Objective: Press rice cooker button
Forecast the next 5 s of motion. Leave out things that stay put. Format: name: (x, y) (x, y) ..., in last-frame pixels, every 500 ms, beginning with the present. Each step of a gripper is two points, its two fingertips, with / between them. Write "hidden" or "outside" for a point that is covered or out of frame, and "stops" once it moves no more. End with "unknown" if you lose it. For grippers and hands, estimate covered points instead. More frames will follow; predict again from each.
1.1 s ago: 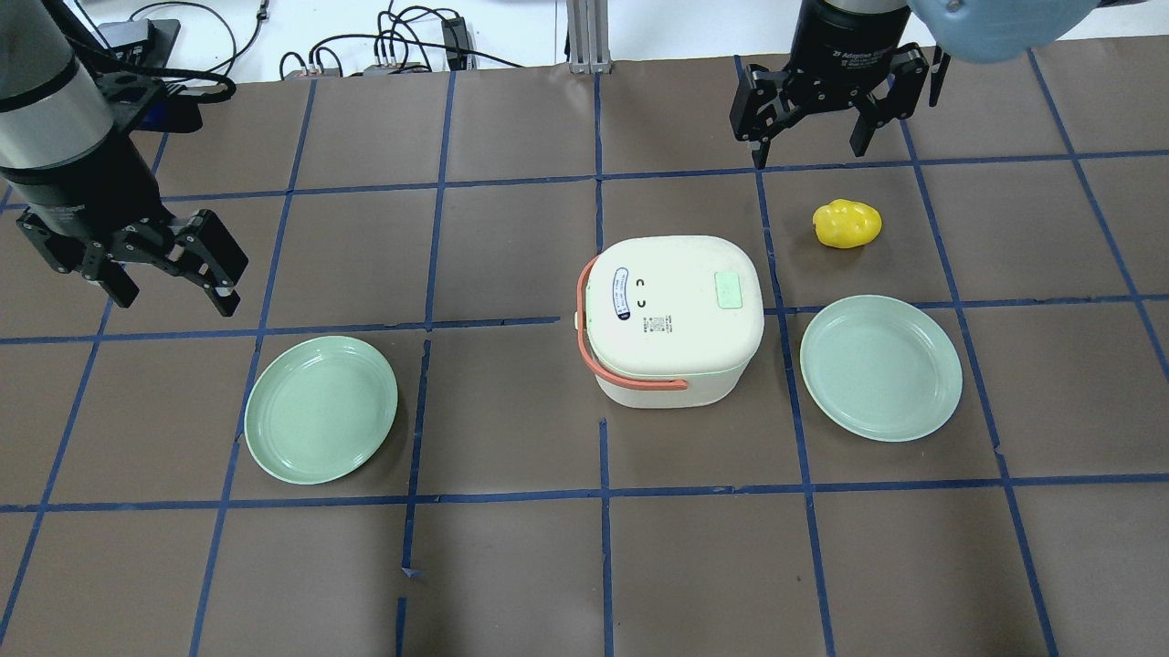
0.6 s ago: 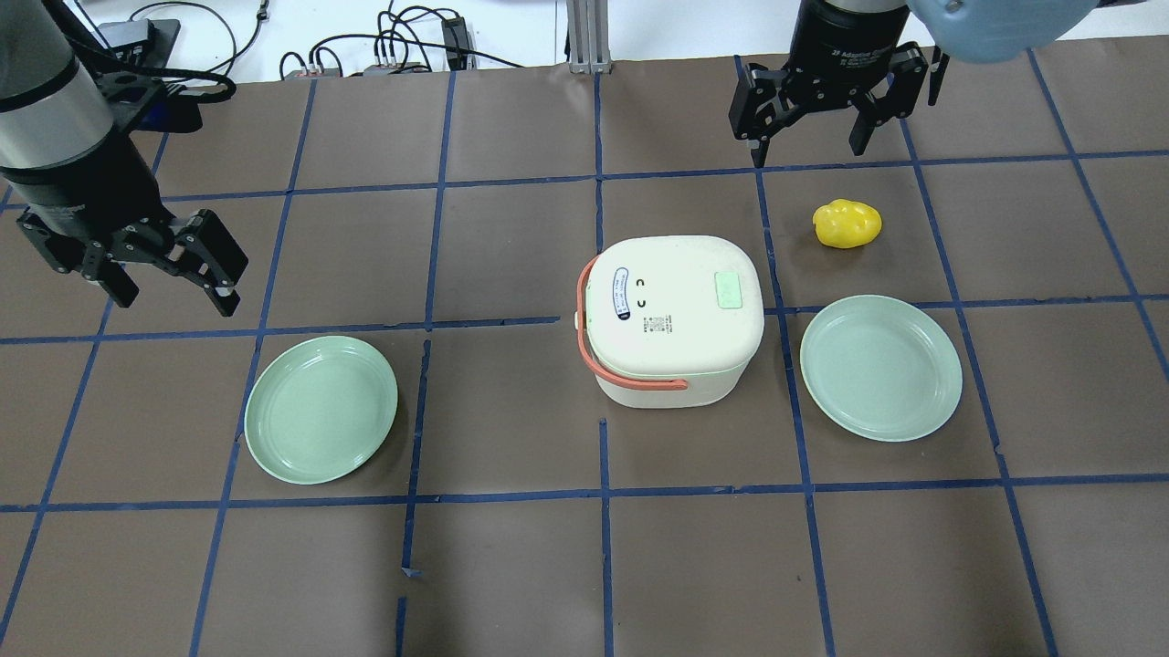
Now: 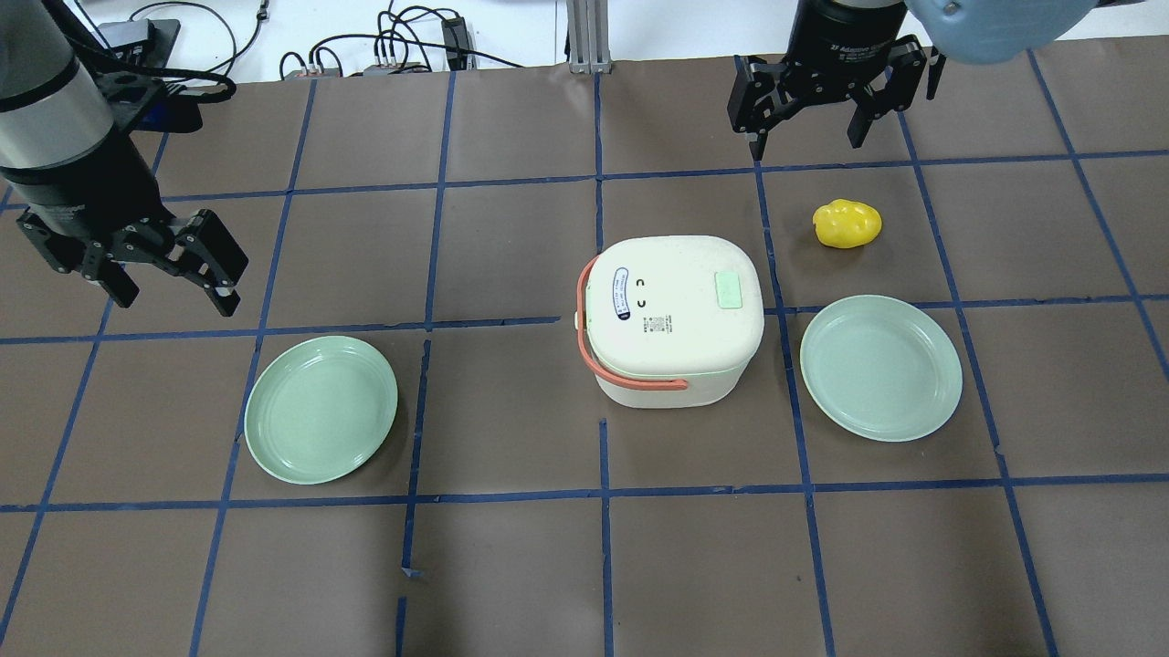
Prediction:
right gripper: (756, 159)/(855, 146) (750, 164)/(850, 153) (738, 177)/(822, 172) (722, 226)/(754, 226) (724, 257)/(732, 257) (721, 273)/(728, 273) (721, 276)/(729, 276) (725, 277)/(732, 277) (725, 292)/(732, 292) (725, 299)/(732, 299) (731, 264)/(738, 264)

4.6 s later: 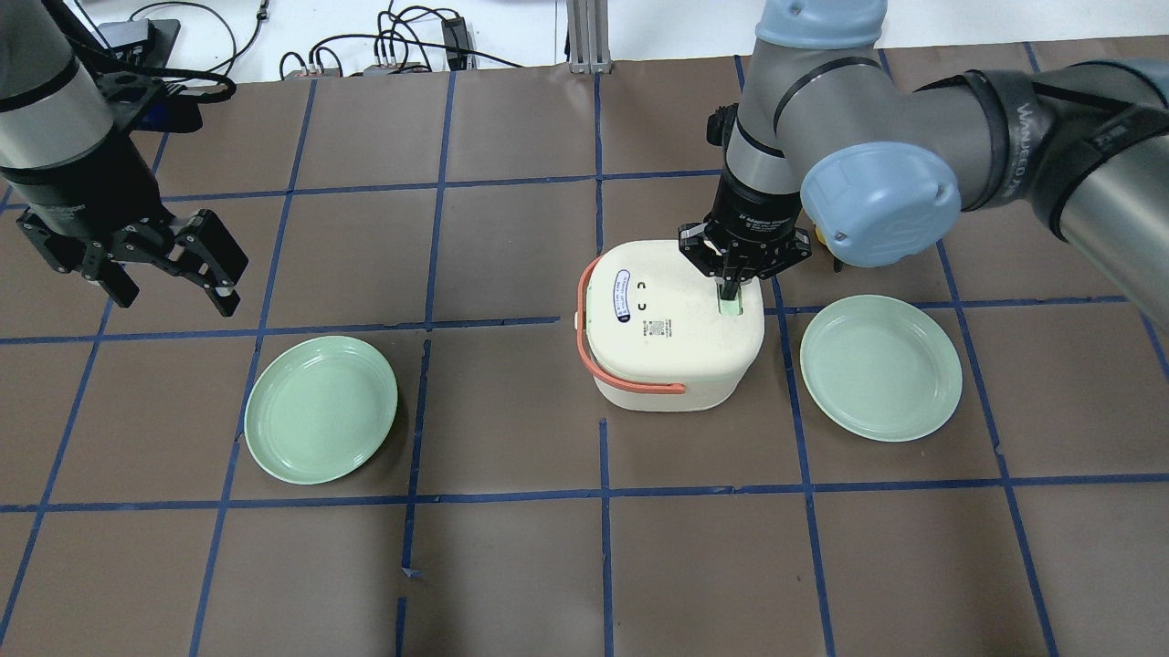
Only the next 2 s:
right gripper: (725, 299)/(732, 299) (732, 258)/(739, 258) (740, 220)/(775, 220) (749, 182)/(817, 182) (758, 144)/(859, 144)

